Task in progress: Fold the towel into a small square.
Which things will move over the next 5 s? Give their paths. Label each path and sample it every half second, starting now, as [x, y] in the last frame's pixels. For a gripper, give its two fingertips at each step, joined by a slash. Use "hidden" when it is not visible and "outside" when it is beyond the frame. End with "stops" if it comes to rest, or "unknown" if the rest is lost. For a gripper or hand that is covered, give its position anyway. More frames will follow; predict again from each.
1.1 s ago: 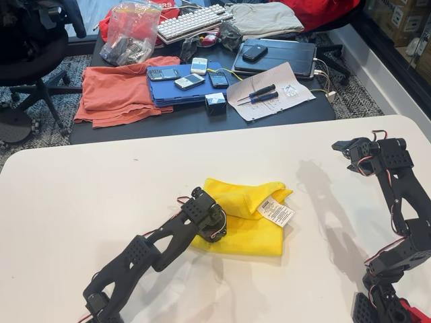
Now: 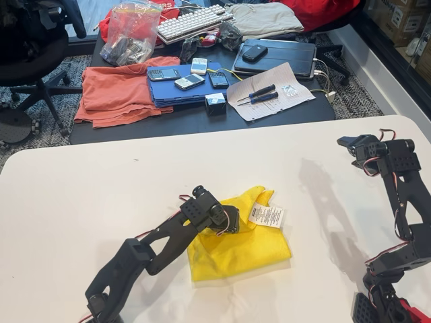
yellow towel: [238, 238] [234, 235] [233, 229] stops
left gripper: [236, 229]/[234, 232] [228, 209]/[225, 214] [197, 184]/[193, 188] [154, 147]/[150, 151] [111, 136]/[109, 140] [67, 125]/[69, 129] [30, 113]/[34, 116] [17, 110]/[22, 114] [9, 110]/[14, 114] [28, 97]/[32, 100] [36, 92]/[39, 96]
right gripper: [337, 141]/[352, 163] [339, 141]/[354, 164] [335, 141]/[349, 163] [327, 164]/[341, 178] [332, 128]/[336, 137] [346, 112]/[345, 120] [374, 86]/[368, 94] outside outside [367, 86]/[361, 94] [317, 96]/[316, 104]

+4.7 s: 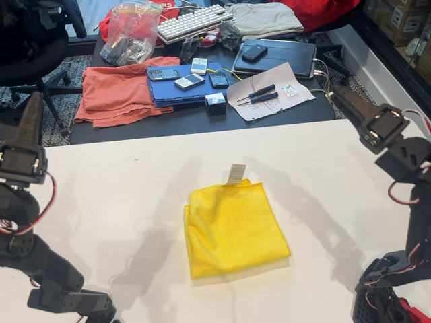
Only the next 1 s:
right gripper: [335, 87]/[331, 96] [304, 102]/[305, 110] [341, 72]/[333, 77]

